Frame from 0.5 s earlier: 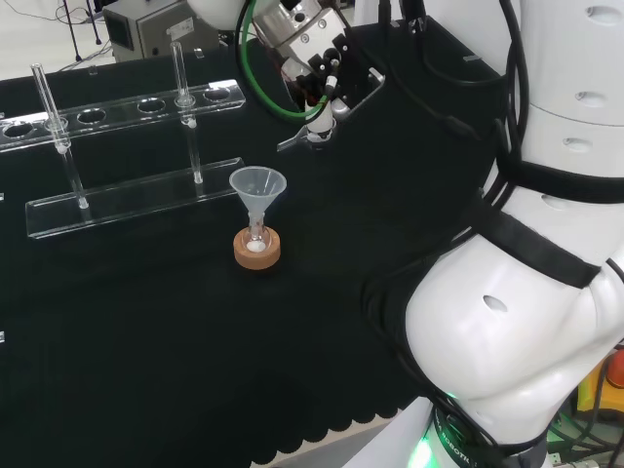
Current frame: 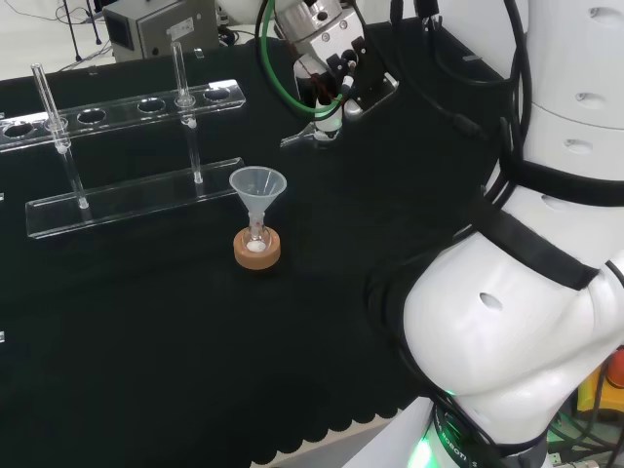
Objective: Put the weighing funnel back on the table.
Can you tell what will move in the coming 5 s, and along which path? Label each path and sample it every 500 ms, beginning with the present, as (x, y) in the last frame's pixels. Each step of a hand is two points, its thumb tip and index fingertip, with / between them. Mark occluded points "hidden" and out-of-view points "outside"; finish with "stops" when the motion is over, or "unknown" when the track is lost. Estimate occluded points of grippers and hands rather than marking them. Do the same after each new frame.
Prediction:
glass weighing funnel: (315, 133) (313, 143) (312, 153) (307, 167) (302, 178) (299, 182) (297, 185) (297, 186) (298, 186) stops
white robot hand: (325, 136)/(325, 124) (323, 146)/(324, 134) (322, 157)/(323, 145) (318, 172)/(319, 159) (312, 184)/(315, 171) (309, 188)/(312, 175) (307, 191)/(310, 179) (308, 192)/(311, 179) (307, 191)/(310, 179) (308, 188)/(313, 177) (311, 185)/(315, 176)

